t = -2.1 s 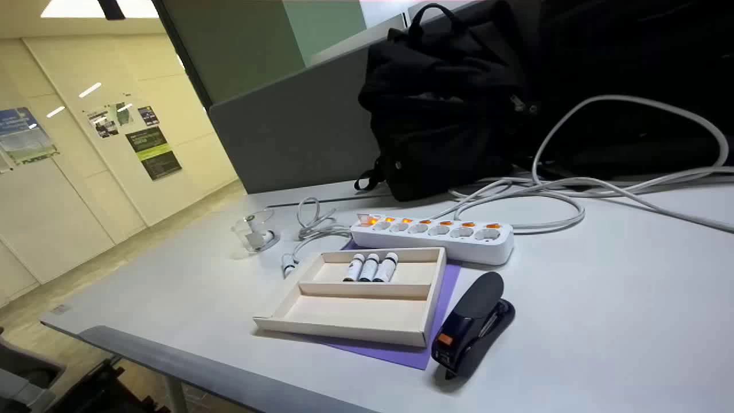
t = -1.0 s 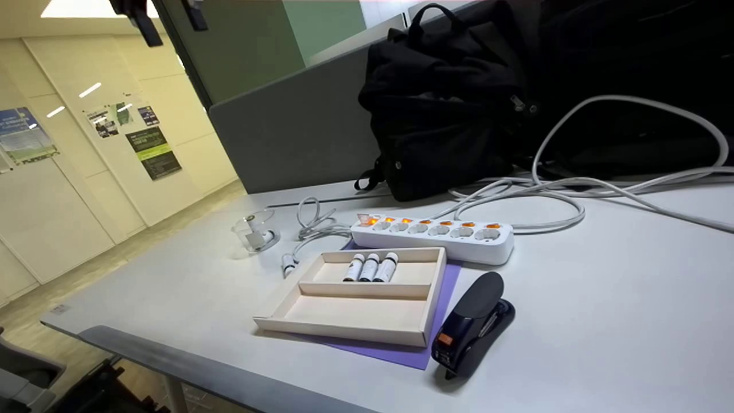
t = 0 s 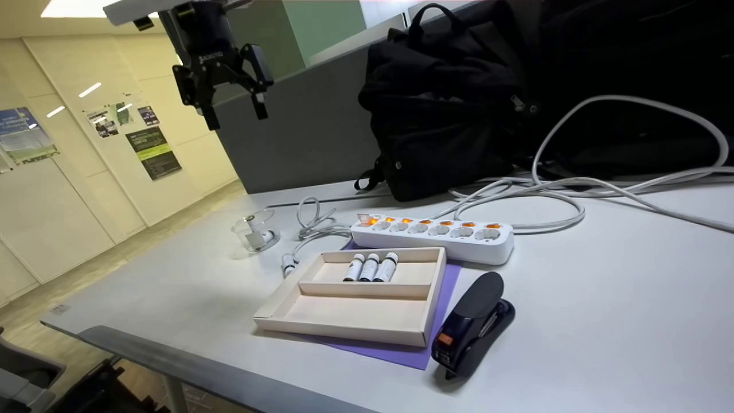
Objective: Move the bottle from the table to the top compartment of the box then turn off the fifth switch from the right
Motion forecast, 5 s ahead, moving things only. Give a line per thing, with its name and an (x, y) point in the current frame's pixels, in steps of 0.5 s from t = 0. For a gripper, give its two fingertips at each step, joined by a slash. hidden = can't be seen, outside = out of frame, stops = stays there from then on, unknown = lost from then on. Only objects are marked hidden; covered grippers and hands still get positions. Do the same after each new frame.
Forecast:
small white bottle: (289, 266) (289, 266) (289, 266) (289, 266) (289, 266) (290, 265) (293, 248) (297, 201) (301, 190) (310, 214) (319, 237)
gripper: (263, 119)/(218, 129) (297, 164)/(252, 179) (303, 213)/(260, 229) (304, 236)/(263, 253) (299, 249)/(269, 263) (289, 262)/(278, 268) (299, 249)/(288, 253) (304, 186)/(292, 187) (313, 191)/(300, 192) (314, 225)/(301, 225) (327, 239)/(314, 239)

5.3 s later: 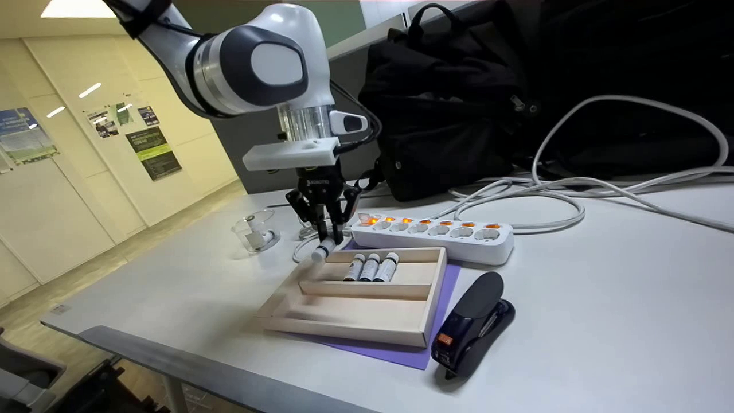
small white bottle: (323, 250) (336, 259) (341, 267) (336, 270) (339, 269) stops
gripper: (340, 243)/(327, 243) (358, 250)/(345, 250) (353, 256)/(341, 257) (349, 256)/(333, 257) (357, 221)/(320, 226) (407, 169)/(380, 176) (417, 162)/(400, 166) (413, 159)/(411, 160) (399, 178)/(399, 178) (416, 202)/(415, 202) (417, 213)/(416, 213)

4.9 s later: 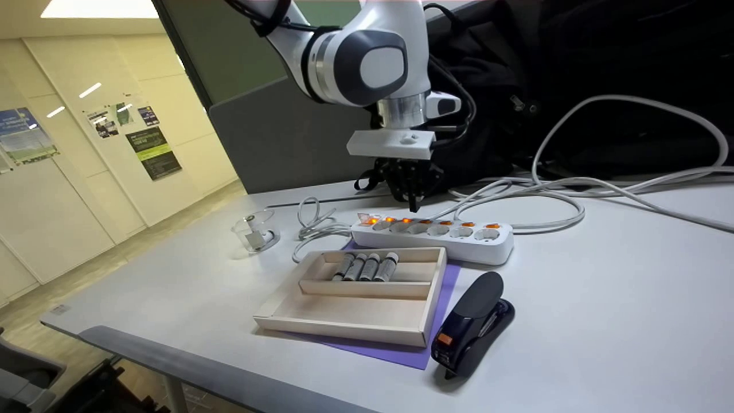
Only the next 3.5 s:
gripper: (417, 211)/(416, 211) (413, 220)/(413, 220) (408, 218)/(408, 218) (408, 218)/(408, 218) (408, 218)/(407, 218) (407, 218)/(407, 218) (402, 187)/(401, 188) (387, 130)/(364, 137)

